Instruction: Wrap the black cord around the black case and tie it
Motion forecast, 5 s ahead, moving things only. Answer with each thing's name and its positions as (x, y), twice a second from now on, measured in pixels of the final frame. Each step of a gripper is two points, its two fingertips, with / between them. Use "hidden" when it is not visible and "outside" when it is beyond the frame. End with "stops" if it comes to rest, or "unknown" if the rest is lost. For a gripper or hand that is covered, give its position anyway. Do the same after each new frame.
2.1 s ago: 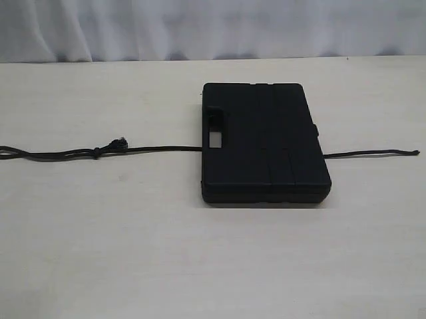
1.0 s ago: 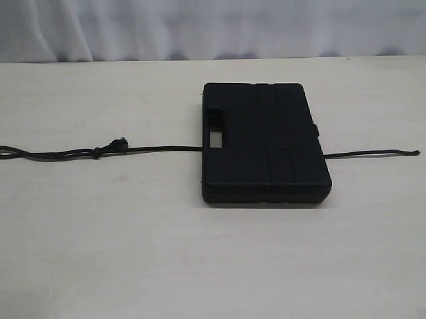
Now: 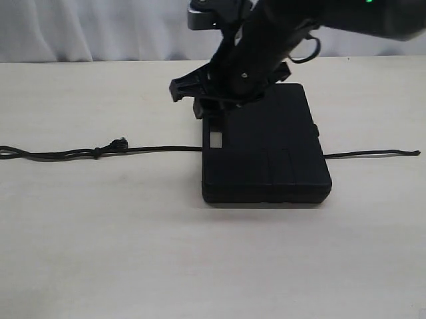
black plastic case: (264, 143) (264, 143) (264, 143) (263, 141) (262, 138) (260, 127) (257, 116) (261, 111) (262, 111) (263, 110) (268, 109)
black cord with loop: (190, 149) (190, 149) (190, 149) (189, 149) (186, 150) (173, 153) (160, 156) (158, 156) (158, 156) stops
robot's right gripper: (197, 112)/(228, 107) (177, 134)/(205, 129) (189, 144)/(213, 139) (197, 147)/(207, 145) (200, 144)/(209, 142) (204, 126)/(214, 124) (202, 88)/(211, 90) (232, 74)/(240, 77) (232, 74)/(240, 77) (232, 74)/(240, 77) (235, 70)/(243, 74)

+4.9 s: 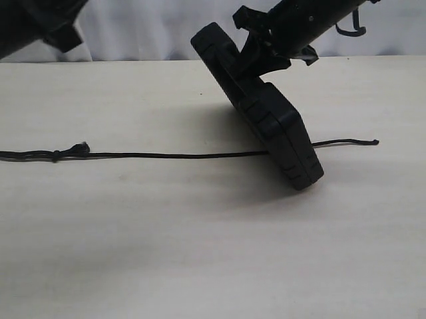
black plastic case: (263, 110) (290, 104) (297, 103) (286, 90) (274, 102) (277, 112) (277, 112) (278, 113) (274, 113) (272, 113) (270, 113)
black cord with loop: (158, 156) (173, 153) (177, 152) stops
robot's left gripper: outside (253, 10)/(253, 10) (268, 11)/(268, 11) outside outside outside (267, 31)/(267, 31) (260, 30)/(260, 30) stops
robot's right gripper: (232, 73)/(240, 76) (267, 60)/(274, 65) (275, 56)/(282, 61) (281, 24)/(286, 31) (271, 57)/(275, 65) (270, 59)/(274, 67) (271, 62)/(275, 70) (271, 62)/(275, 70) (272, 57)/(283, 71) (280, 46)/(299, 54) (258, 46)/(289, 40)

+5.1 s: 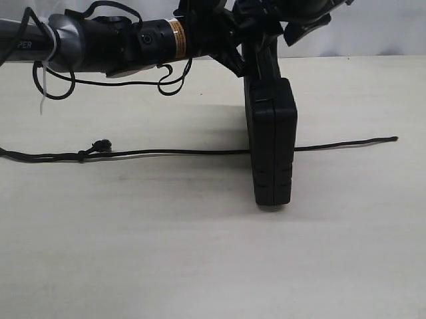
black plastic case: (270, 113) (277, 112) (281, 111) (287, 107) (293, 104) stops
black cord with loop: (176, 152) (179, 153) (181, 153) (182, 153) (182, 153) (182, 153) (182, 152) (185, 148) (192, 149) (200, 157) (200, 158)
robot's left gripper: (260, 32)/(260, 32) (260, 33)/(260, 33) (231, 35)/(231, 35) (196, 44)/(196, 44) (121, 77)/(124, 80) (71, 133)/(79, 139) (81, 139)/(77, 164) (101, 156)/(103, 161) (141, 171)/(160, 161) (147, 146)/(129, 179) (157, 165)/(128, 185)
robot's right gripper: (256, 48)/(287, 42) (253, 68)/(275, 65) (258, 69)/(273, 67) (272, 61)/(286, 63) (282, 61)/(297, 61) stops

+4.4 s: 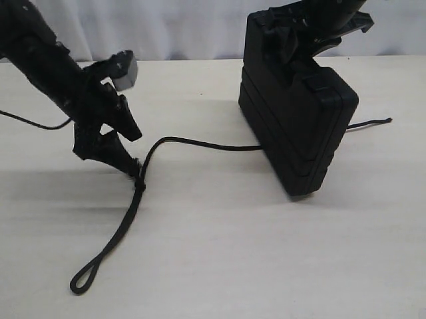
black cord with loop: (200, 156) (200, 158) (200, 159) (227, 132) (250, 106) (256, 101) (259, 101) (257, 98) (258, 97) (261, 99) (266, 99)
robot's left gripper: (138, 140)/(134, 168) (158, 164)/(124, 187) (140, 184)/(137, 186) (179, 123)/(180, 126) (165, 84)/(167, 84) (177, 76)/(180, 76) (187, 77)/(189, 78) (176, 73)/(179, 74) (177, 68)/(180, 68) (202, 78)/(205, 78) (203, 82)/(205, 85)

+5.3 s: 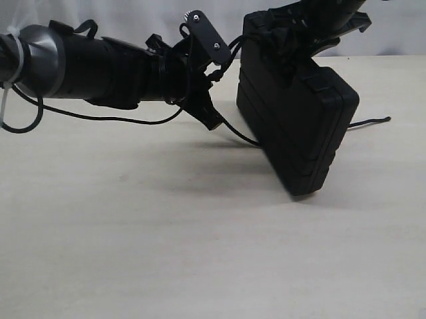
black cord with loop: (268, 99) (271, 100) (283, 104) (293, 108) (297, 110) (300, 111) stops
robot's left gripper: (205, 81)/(207, 84) (209, 81)/(210, 84) (213, 92)/(214, 95) (242, 83)/(242, 86) (260, 75)/(261, 78) (279, 70)/(280, 73) (276, 55)/(291, 85) (251, 47)/(258, 82) (258, 83)/(258, 83) (281, 70)/(281, 70) (283, 69)/(283, 69)

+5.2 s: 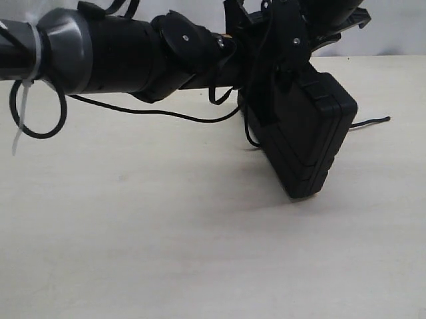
black plastic case: (294, 106) (291, 106) (265, 117) (249, 157) (247, 167) stops
black cord with loop: (301, 113) (300, 113) (289, 121) (276, 146) (273, 152) (273, 148) (273, 142) (273, 141) (272, 139) (274, 144) (273, 137)
robot's left gripper: (284, 56)/(287, 68) (237, 29)/(251, 61) (176, 18)/(192, 41) (154, 36)/(168, 54) (198, 132)/(198, 153) (245, 162)/(241, 187) (248, 156)/(248, 180) (241, 126)/(244, 150) (241, 132)/(243, 141) (247, 141)/(247, 141) (244, 128)/(244, 129)
robot's right gripper: (278, 57)/(295, 57) (276, 56)/(291, 57) (234, 77)/(248, 77) (203, 122)/(224, 119) (246, 94)/(270, 91) (336, 110)/(361, 112) (352, 115)/(376, 119) (352, 113)/(376, 117) (352, 112)/(376, 116) (353, 112)/(377, 115) (357, 116)/(382, 118)

